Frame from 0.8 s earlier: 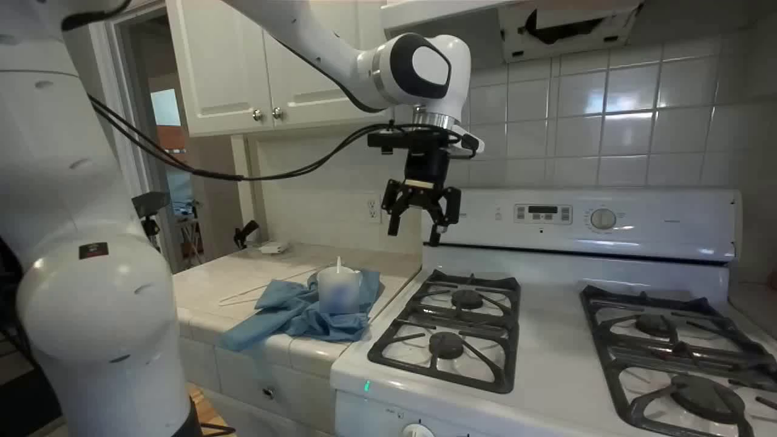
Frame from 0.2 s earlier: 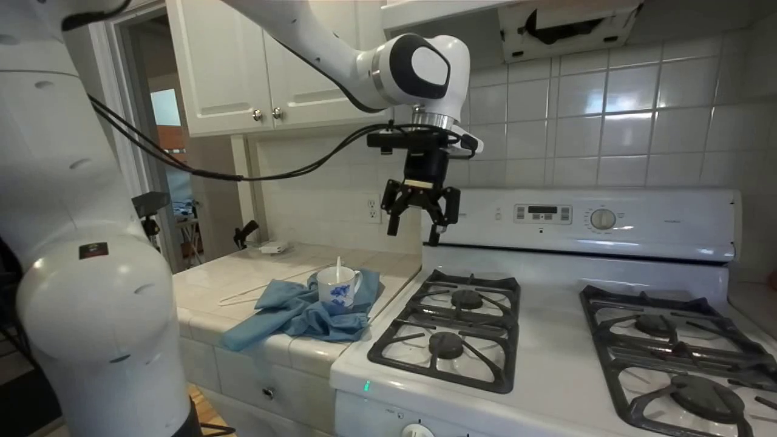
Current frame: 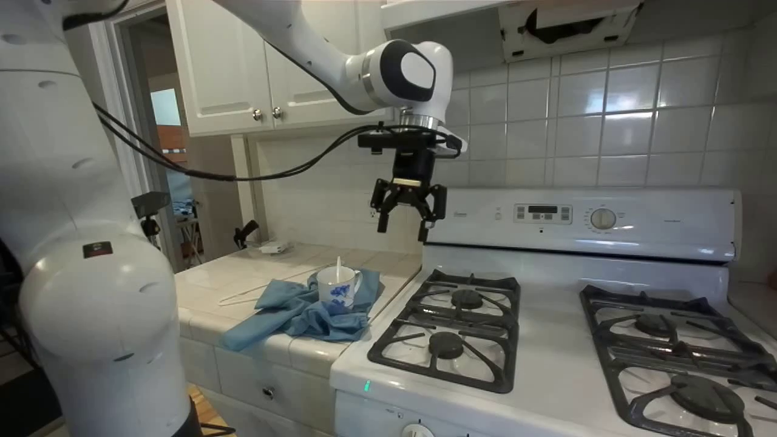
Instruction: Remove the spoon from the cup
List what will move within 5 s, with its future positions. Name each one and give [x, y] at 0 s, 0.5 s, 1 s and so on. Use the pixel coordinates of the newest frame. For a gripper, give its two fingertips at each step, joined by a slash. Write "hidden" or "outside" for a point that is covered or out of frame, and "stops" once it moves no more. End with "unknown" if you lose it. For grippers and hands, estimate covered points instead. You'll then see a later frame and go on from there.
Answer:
gripper: [422, 241]/[385, 234] [370, 240]/[334, 237] [363, 250]/[326, 246] [355, 250]/[319, 249] [351, 247]/[317, 249] [353, 250]/[319, 252] [352, 257]/[331, 258] [343, 259]/[341, 259] [343, 260]/[340, 260] [343, 260]/[341, 260] [334, 253]/[331, 253]

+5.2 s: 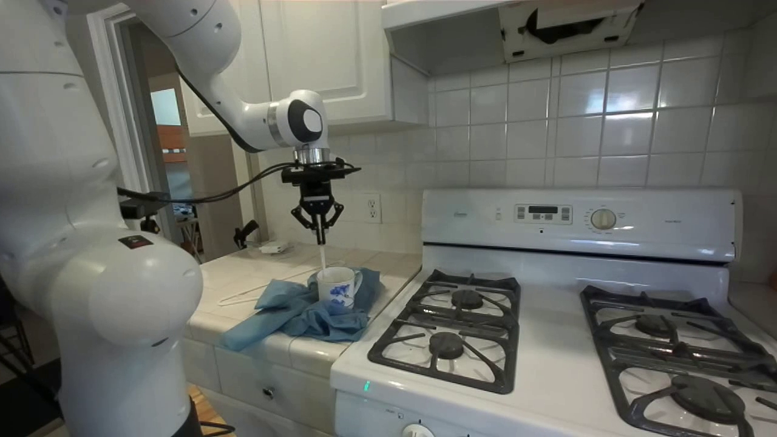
white plastic spoon: [325, 271] [314, 249] [310, 255] [303, 278] [301, 286] stops
gripper: [324, 243]/[322, 244] [308, 220]/[306, 220] [305, 224]/[303, 225] [306, 251]/[304, 251] [308, 257]/[306, 256] [315, 272]/[313, 271] [318, 283]/[312, 282] [317, 271]/[295, 268] [310, 243]/[280, 242] [302, 216]/[269, 218] [300, 210]/[266, 212]

